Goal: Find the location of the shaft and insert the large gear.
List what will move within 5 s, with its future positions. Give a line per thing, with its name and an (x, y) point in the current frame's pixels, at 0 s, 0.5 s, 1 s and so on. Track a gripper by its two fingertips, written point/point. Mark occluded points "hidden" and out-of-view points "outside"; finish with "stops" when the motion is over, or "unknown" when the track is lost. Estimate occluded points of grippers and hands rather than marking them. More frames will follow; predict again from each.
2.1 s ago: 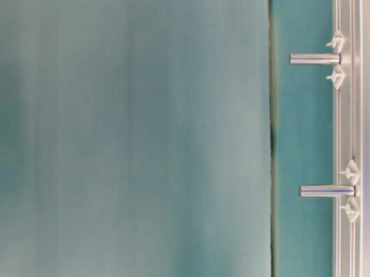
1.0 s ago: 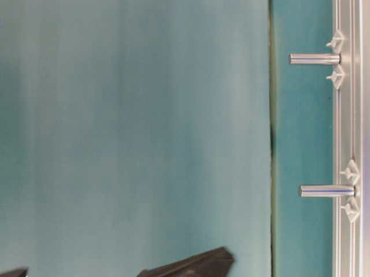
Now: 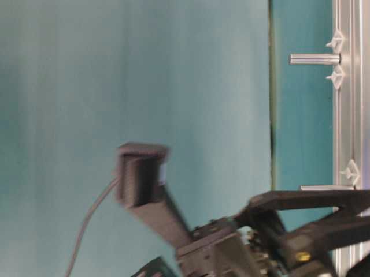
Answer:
large blue gear: hidden hidden hidden hidden hidden hidden hidden (285, 116) (262, 70) (285, 57) (291, 57)
robot's left gripper: (347, 171)/outside outside outside outside outside outside (330, 153)/outside (219, 98)/(237, 95) (214, 60)/(232, 47) (245, 48)/(266, 31) (247, 57)/(267, 41)

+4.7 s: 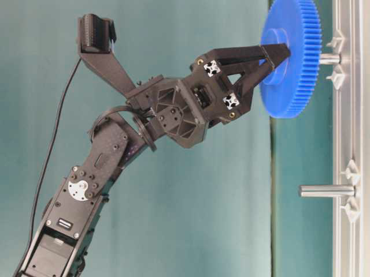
large blue gear: (291, 57) (290, 57) (290, 58) (289, 59) (288, 57) (289, 55) (289, 56) (289, 56) (289, 57) (311, 58) (328, 58)
robot's left gripper: (247, 46)/(268, 30) (248, 63)/(268, 47) (258, 52)/(281, 36) (237, 43)/(256, 26) (249, 53)/(270, 35) (250, 42)/(271, 22) (255, 52)/(281, 31) (254, 58)/(279, 38) (254, 65)/(278, 46) (250, 64)/(274, 44) (205, 57)/(220, 34)

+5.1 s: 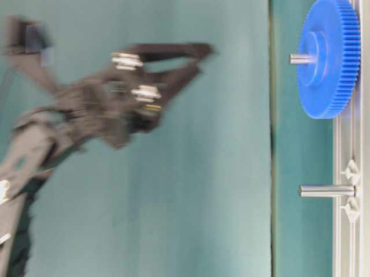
robot's left gripper: (177, 51)/(183, 25) (151, 71)/(144, 44) (136, 110)/(124, 94) (119, 149)/(102, 145) (118, 178)/(100, 184) (115, 203)/(95, 216) (116, 224)/(96, 242) (118, 236)/(97, 255) (112, 248)/(91, 268) (109, 260)/outside (110, 262)/outside

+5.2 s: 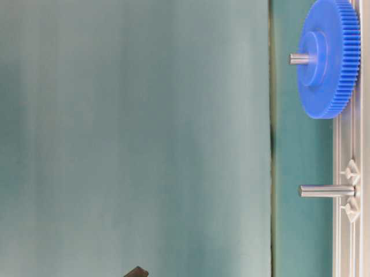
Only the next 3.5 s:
robot's left gripper: (109, 262)/outside (109, 263)/outside (110, 264)/outside (113, 265)/outside (116, 268)/outside stops

